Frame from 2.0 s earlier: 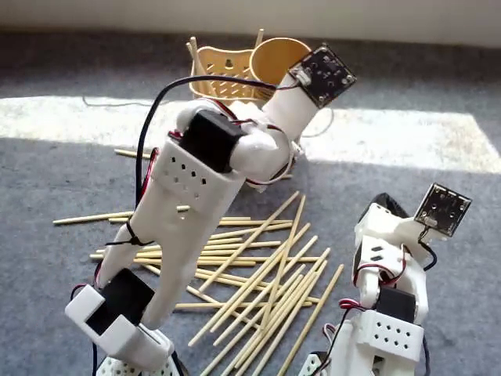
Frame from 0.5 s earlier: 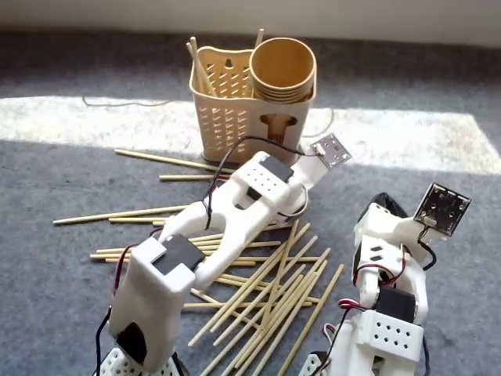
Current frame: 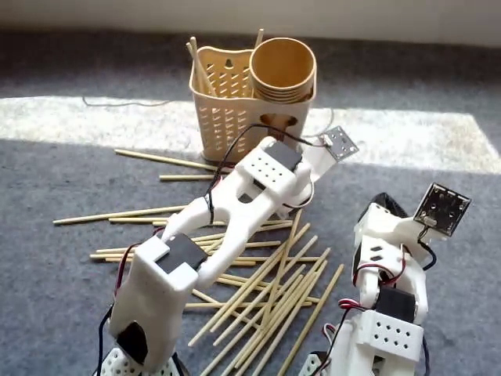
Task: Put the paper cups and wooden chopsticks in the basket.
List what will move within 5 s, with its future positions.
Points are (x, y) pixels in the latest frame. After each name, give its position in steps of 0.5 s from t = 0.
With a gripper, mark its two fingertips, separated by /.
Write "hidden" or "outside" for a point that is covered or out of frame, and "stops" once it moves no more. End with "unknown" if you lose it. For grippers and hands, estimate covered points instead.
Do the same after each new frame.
wooden chopstick: (241, 233) (236, 231) (230, 230) (227, 230) hidden hidden (228, 87) (217, 67) (210, 69) (212, 104) (204, 130)
left gripper: (268, 204)/(274, 209) (268, 202)/(274, 207) (268, 200)/(273, 205) (268, 188)/(274, 193) (267, 154)/(274, 159) (259, 97)/(267, 103) (239, 43)/(250, 48) (219, 16)/(230, 18) (207, 3)/(220, 3) (208, 9)/(224, 10) (191, 37)/(210, 39)

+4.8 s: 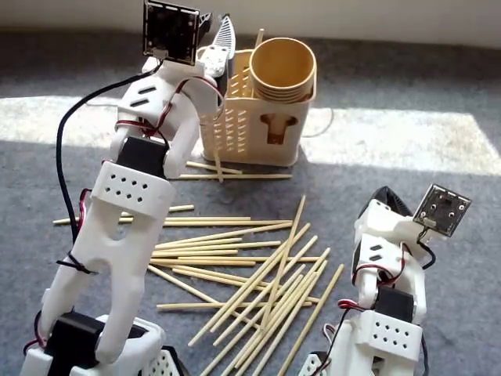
wooden chopstick: (213, 125) (190, 136) (167, 146) stops
wooden chopstick: (223, 222) (223, 222) (223, 222) (223, 222) (223, 222) (222, 221) (215, 208) (213, 195) (214, 173) (215, 113) (199, 61)
wooden chopstick: (179, 219) (179, 219) (179, 219) (179, 219) (179, 219) (180, 216) (179, 215) (174, 209) (176, 190) (181, 148) hidden
left gripper: (209, 13)/(227, 15) (163, 73)/(184, 75) (117, 133)/(141, 135) (140, 181)/(155, 198) (169, 207)/(177, 231) (181, 212)/(185, 227) (183, 211)/(186, 220) (179, 201)/(183, 210) (175, 184)/(180, 192) (177, 144)/(183, 150) (181, 86)/(190, 89)

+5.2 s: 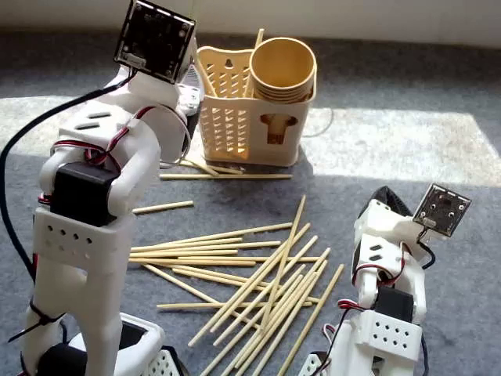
wooden chopstick: (189, 49) (188, 33) (202, 31) (205, 51) (205, 70) (206, 82) stops
left gripper: (182, 63)/(192, 65) (182, 10)/(198, 10) (197, 5)/(212, 5) (199, 34)/(211, 34) (199, 68)/(213, 69) (190, 75)/(217, 77) (173, 82)/(200, 85) (120, 129)/(146, 131) (109, 164)/(134, 165) (111, 192)/(134, 192) (111, 197)/(135, 197)
right gripper: (382, 189)/(387, 187) (382, 189)/(387, 187) (382, 189)/(387, 187) (382, 189)/(387, 187) (382, 189)/(387, 187) (382, 189)/(387, 187) (381, 188)/(387, 187) (380, 188)/(385, 186) (356, 193)/(362, 190) (326, 199)/(333, 196) (312, 203)/(324, 200)

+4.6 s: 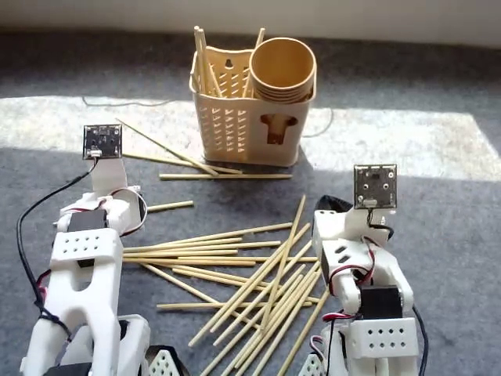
wooden chopstick: (283, 262) (283, 262) (283, 262) (283, 262) (287, 261) (296, 257) (303, 240) (304, 218) (286, 151) (289, 82) (264, 33)
right gripper: (320, 200)/(327, 197) (310, 204)/(323, 201) (300, 208)/(319, 206) (293, 216)/(313, 213) (292, 221)/(307, 219) (298, 214)/(305, 214) (307, 192)/(314, 192) (310, 163)/(319, 164) (296, 103)/(306, 104) (308, 45)/(321, 46) (277, 11)/(290, 11)

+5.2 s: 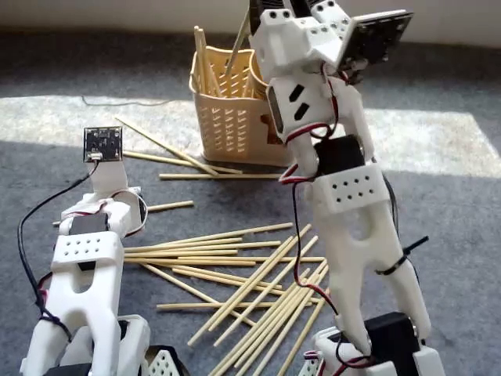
wooden chopstick: (250, 16) (254, 39) (248, 81) (222, 84) (216, 82) stops
wooden chopstick: (260, 277) (260, 277) (260, 277) (260, 277) (260, 277) (260, 277) (260, 277) (260, 277) (260, 277) (266, 284) (271, 287)
wooden chopstick: (265, 291) (265, 291) (265, 291) (265, 291) (265, 291) (265, 291) (265, 291) (265, 291) (265, 291) (267, 293) (273, 297)
right gripper: (260, 0)/(272, 0) (253, 0)/(264, 0) (250, 48)/(260, 46) (250, 57)/(275, 49) (261, 75)/(292, 63) (290, 149)/(319, 146) (312, 219)/(337, 219) (313, 236)/(336, 238) (314, 252)/(335, 256) (315, 253)/(330, 256) (317, 244)/(326, 247)

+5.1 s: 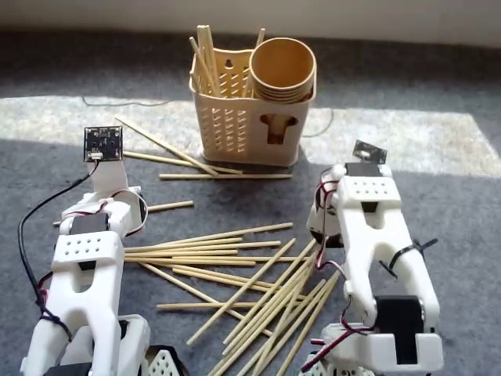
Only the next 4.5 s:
wooden chopstick: (290, 305) (295, 266) (288, 171) (289, 49) (285, 20) (249, 70) (225, 99) (218, 107) (217, 108) (215, 109)
right gripper: (318, 242)/(326, 244) (323, 210)/(331, 212) (323, 120)/(331, 121) (338, 5)/(348, 7) (315, 0)/(325, 0) (263, 41)/(272, 40) (241, 58)/(258, 52) (251, 90)/(273, 82) (269, 141)/(291, 135) (286, 193)/(309, 188)

